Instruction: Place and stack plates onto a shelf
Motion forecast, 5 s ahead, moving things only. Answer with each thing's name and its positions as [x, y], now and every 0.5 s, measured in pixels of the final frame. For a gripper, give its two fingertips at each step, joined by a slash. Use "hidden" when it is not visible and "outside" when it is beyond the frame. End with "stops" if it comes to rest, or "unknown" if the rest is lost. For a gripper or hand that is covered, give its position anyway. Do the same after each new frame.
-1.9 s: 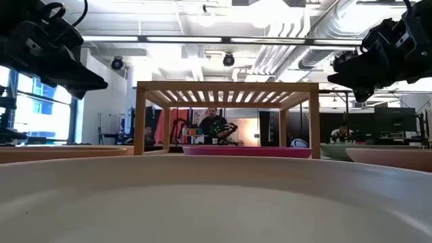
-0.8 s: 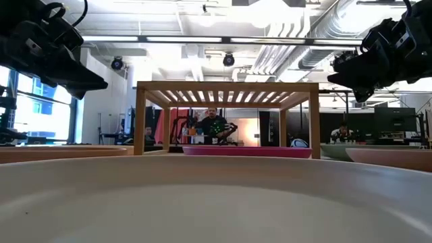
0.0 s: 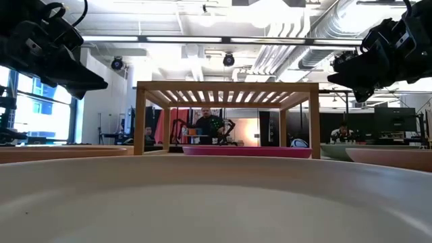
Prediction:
robot's left gripper: [106, 86]/[102, 82] [106, 86]/[102, 82] [106, 86]/[102, 82] [108, 80]/[106, 74] [114, 60]/[112, 52] [117, 49]/[115, 41] [118, 46]/[116, 38] [118, 48]/[116, 40] [117, 52]/[116, 44] stops
robot's right gripper: [335, 71]/[329, 79] [335, 71]/[329, 79] [335, 71]/[329, 79] [335, 71]/[329, 79] [334, 71]/[329, 80] [330, 54]/[326, 65] outside [344, 31]/[346, 39] [364, 89]/[367, 94] [362, 113]/[365, 116] [355, 135]/[359, 136]

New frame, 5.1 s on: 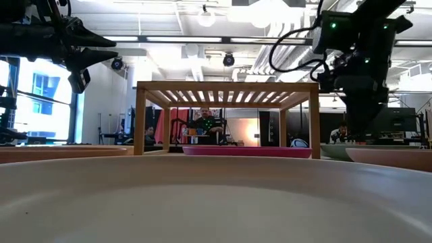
pale green plate: [375, 153] [375, 153] [375, 153] [376, 151] [378, 134] [376, 115] [352, 81] [303, 61] [280, 66] [265, 77] [261, 79]
robot's right gripper: [353, 139]/[357, 139] [355, 155]/[358, 153] [361, 159]/[362, 158] [366, 156]/[366, 156] [353, 132]/[353, 132] [354, 108]/[354, 108] [335, 76]/[335, 76] [294, 53]/[294, 53] [277, 57]/[277, 57] [276, 76]/[276, 76] [276, 78]/[276, 78]

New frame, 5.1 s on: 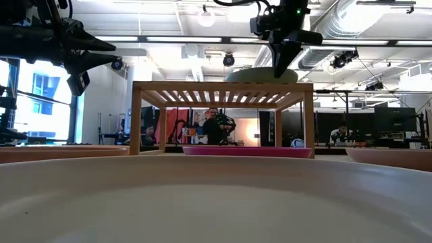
robot's left gripper: [117, 58]/[115, 50] [116, 57]/[115, 50] [116, 57]/[115, 50] [116, 56]/[115, 49] [116, 36]/[115, 28] [116, 30]/[115, 22] [142, 11]/[140, 3] outside [184, 27]/[180, 26] [189, 69]/[183, 70] [194, 104]/[187, 106]
robot's right gripper: [276, 78]/[276, 78] [277, 78]/[277, 78] [275, 78]/[274, 77] [276, 78]/[272, 75] [267, 52]/[264, 51] [261, 14]/[261, 17] [262, 4]/[262, 9] outside/[261, 5] outside stops

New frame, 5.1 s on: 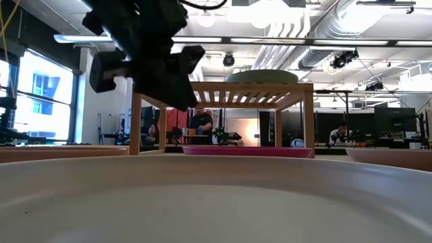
magenta plate: [247, 152] [247, 152] [247, 152] [247, 152] [246, 152] [244, 151] [238, 151] [230, 145] [215, 115] [202, 63] [206, 56]
robot's left gripper: [195, 108]/[187, 111] [191, 137]/[183, 140] [192, 141]/[184, 145] [193, 141]/[185, 145] [191, 143]/[183, 147] [189, 160]/[181, 165] [188, 160]/[187, 161] [179, 161]/[179, 161] [169, 121]/[169, 121] [151, 72]/[151, 72] [151, 68]/[151, 68]
robot's right gripper: outside outside outside outside outside outside outside outside outside [272, 18]/[283, 26] [261, 39]/[273, 48]

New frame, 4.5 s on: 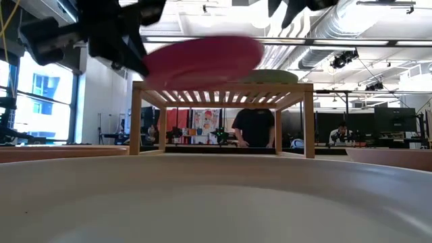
magenta plate: [202, 63] [206, 56] [211, 49] [214, 45] [216, 48] [220, 53] [243, 39] [253, 31] [254, 35] [257, 46] [259, 59]
robot's left gripper: [151, 72]/[151, 72] [151, 68]/[151, 68] [163, 63]/[163, 63] [164, 63]/[164, 63] [167, 61]/[164, 63] [168, 60]/[161, 65] [161, 69]/[153, 74] [161, 66]/[156, 71] [160, 66]/[157, 69] [161, 71]/[159, 74] [161, 77]/[160, 80]
robot's right gripper: [272, 18]/[283, 26] [261, 39]/[273, 48] [260, 40]/[272, 49] [265, 44]/[266, 45] [266, 46]/[266, 46] [270, 47]/[270, 47] [297, 46]/[297, 46] [289, 27]/[289, 27] [287, 40]/[287, 40] [284, 53]/[284, 53] [285, 69]/[285, 69]

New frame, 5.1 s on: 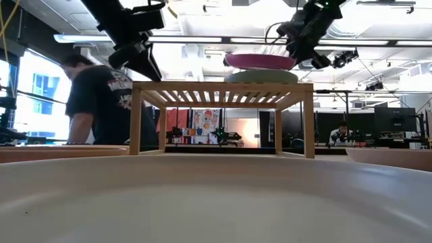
magenta plate: [260, 62] [260, 69] [261, 74] [261, 77] stops
robot's left gripper: [161, 78]/[160, 81] [163, 80]/[163, 83] [164, 80]/[164, 82] [164, 80]/[164, 82] [166, 78]/[166, 80] [166, 79]/[166, 81] [166, 80]/[167, 81] [166, 80]/[166, 82] [164, 67]/[165, 67] [158, 60]/[158, 57] [157, 58]/[156, 55]
robot's right gripper: [287, 69]/[287, 69] [288, 72]/[288, 72] [287, 74]/[287, 74] [288, 75]/[288, 75] [282, 73]/[287, 76] [285, 68]/[289, 72] [284, 65]/[289, 69] [277, 47]/[282, 52] [275, 23]/[282, 29] outside [365, 44]/[381, 48]

